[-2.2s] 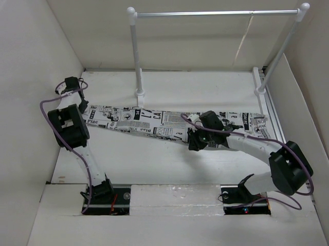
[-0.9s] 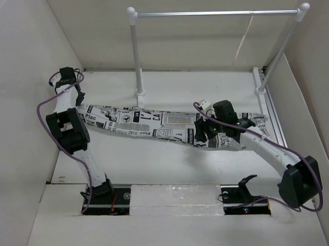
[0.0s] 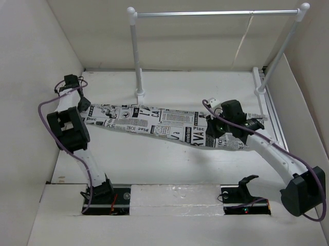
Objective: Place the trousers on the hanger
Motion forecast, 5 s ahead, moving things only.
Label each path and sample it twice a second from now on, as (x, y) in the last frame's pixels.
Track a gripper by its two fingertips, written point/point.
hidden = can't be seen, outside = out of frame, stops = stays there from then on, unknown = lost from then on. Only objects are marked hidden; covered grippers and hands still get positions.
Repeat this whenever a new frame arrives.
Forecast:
newspaper-print trousers: (182, 126) (182, 126) (182, 126) (183, 126) (182, 134) (178, 140) (176, 140) (175, 138) (184, 130) (205, 132) (191, 132)
robot's left gripper: (77, 118)/(85, 110) (84, 129)/(91, 121) (97, 135)/(103, 127) (100, 124)/(101, 123) (93, 136)/(94, 135) (93, 133)/(95, 130) (105, 124)/(106, 122) (127, 117)/(129, 116) (162, 121)/(164, 120) (194, 148)/(195, 148) (210, 155)/(212, 155)
robot's right gripper: (206, 132)/(206, 132) (212, 131)/(220, 128) (249, 131)/(259, 135) (253, 143)/(261, 151) (261, 147)/(262, 148) (265, 140)/(271, 150) (262, 148)/(269, 158) (258, 148)/(258, 148) (257, 99)/(257, 99) (275, 87)/(275, 87) (231, 86)/(231, 86)

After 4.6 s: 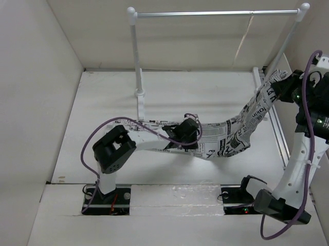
newspaper-print trousers: (208, 133) (189, 132) (171, 133) (154, 135) (154, 135) (155, 141) stops
cream hanger with metal hook: (243, 40) (243, 40) (243, 40) (243, 40) (243, 40) (243, 40) (243, 40) (243, 40) (243, 40) (237, 28) (230, 33)
robot's left gripper: (197, 147)/(198, 147) (202, 151)/(203, 152) (93, 74)/(96, 72) (100, 96)/(105, 92) (126, 128)/(129, 125) (116, 138)/(118, 136) (118, 76)/(119, 76) (143, 89)/(145, 88) (140, 96)/(146, 96) (141, 102)/(149, 101) (151, 89)/(160, 89)
robot's right gripper: (274, 83)/(274, 83) (221, 87)/(221, 87) (148, 93)/(148, 93) (136, 139)/(142, 135) (189, 145)/(189, 145) (196, 153)/(196, 153) (195, 91)/(195, 91) (249, 41)/(261, 43) (236, 45)/(242, 50) (232, 50)/(232, 51) (233, 55)/(233, 55)

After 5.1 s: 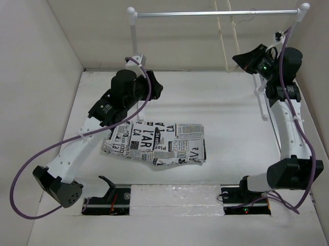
newspaper-print trousers: (155, 142) (155, 142) (155, 142) (155, 142) (155, 142) (155, 142) (155, 142) (155, 142) (155, 142) (175, 143) (186, 143)
cream hanger with metal hook: (229, 33) (231, 60) (225, 113) (223, 122) (222, 126) (219, 135) (213, 138) (207, 140) (204, 139) (198, 138) (188, 137)
robot's left gripper: (154, 86)/(162, 87) (178, 81)/(187, 82) (217, 111)/(225, 111) (223, 124)/(231, 122) (223, 127)/(225, 127) (213, 139)/(215, 139) (209, 143)/(211, 143) (204, 145)/(205, 144) (200, 145)/(201, 144) (195, 143)/(197, 142) (184, 143)/(185, 143)
robot's right gripper: (234, 56)/(234, 56) (238, 78)/(238, 78) (233, 126)/(233, 126) (229, 133)/(229, 133) (223, 139)/(223, 139) (219, 146)/(224, 145) (212, 144)/(212, 144) (203, 146)/(206, 145) (201, 147)/(201, 147) (223, 135)/(223, 135) (233, 138)/(233, 138)

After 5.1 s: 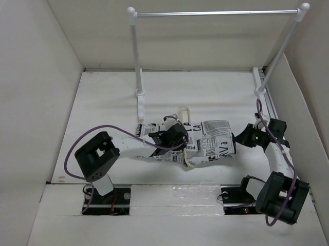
newspaper-print trousers: (188, 142) (190, 140) (188, 140) (187, 140) (185, 140) (187, 141) (191, 140) (193, 136) (194, 134) (193, 137) (195, 141)
cream hanger with metal hook: (187, 137) (187, 140) (186, 141) (184, 141) (184, 141) (184, 141) (186, 139) (191, 129) (194, 125) (195, 128) (198, 136)
robot's left gripper: (184, 144)/(185, 143) (184, 148)/(185, 148) (185, 148)/(187, 148) (183, 144)/(185, 144) (182, 145)/(184, 145) (181, 147)/(182, 146) (183, 144)/(185, 143) (190, 129)/(192, 129) (193, 124)/(195, 123) (193, 130)/(194, 129) (195, 133)/(202, 132)
robot's right gripper: (234, 138)/(234, 138) (235, 129)/(235, 129) (236, 130)/(236, 130) (230, 126)/(237, 128) (222, 123)/(233, 125) (227, 131)/(227, 131) (231, 132)/(231, 132) (221, 117)/(227, 116) (188, 149)/(192, 146) (184, 147)/(185, 147) (190, 156)/(191, 156)

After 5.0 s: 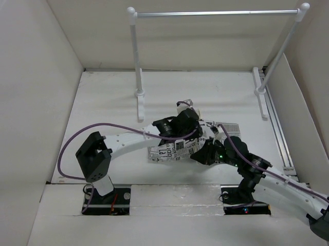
newspaper-print trousers: (195, 141) (197, 142) (199, 142) (195, 141) (194, 141) (193, 141) (191, 135) (190, 118) (197, 94) (200, 79) (241, 60)
cream hanger with metal hook: (198, 136) (201, 137) (203, 137) (197, 137) (196, 137) (195, 137) (194, 130) (195, 111) (202, 84) (212, 63) (240, 40)
robot's left gripper: (196, 133)/(202, 132) (198, 135)/(203, 134) (201, 135)/(203, 134) (196, 135)/(198, 135) (196, 136)/(198, 135) (196, 135)/(198, 134) (193, 133)/(195, 132) (197, 116)/(207, 114) (194, 91)/(208, 91) (173, 84)/(187, 83) (161, 110)/(175, 109)
robot's right gripper: (190, 156)/(191, 156) (194, 156)/(195, 155) (195, 158)/(198, 156) (192, 153)/(199, 152) (196, 145)/(202, 143) (189, 148)/(194, 147) (188, 147)/(188, 147) (188, 130)/(188, 131) (195, 101)/(195, 101) (205, 76)/(206, 77) (231, 47)/(231, 48)

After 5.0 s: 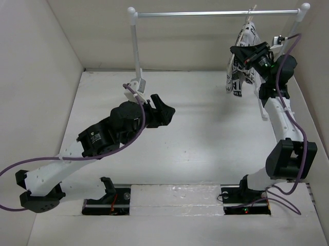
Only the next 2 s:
newspaper-print trousers: (244, 59) (243, 52) (260, 61) (263, 62) (257, 61)
cream hanger with metal hook: (242, 39) (255, 34) (268, 43) (272, 44) (271, 44)
robot's left gripper: (161, 110)/(174, 109) (162, 114)/(175, 113) (163, 115)/(176, 114) (161, 116)/(180, 114) (168, 108)/(191, 107)
robot's right gripper: (232, 46)/(232, 47) (249, 38)/(249, 39) (261, 43)/(261, 44) (270, 44)/(270, 49) (277, 44)/(287, 48)

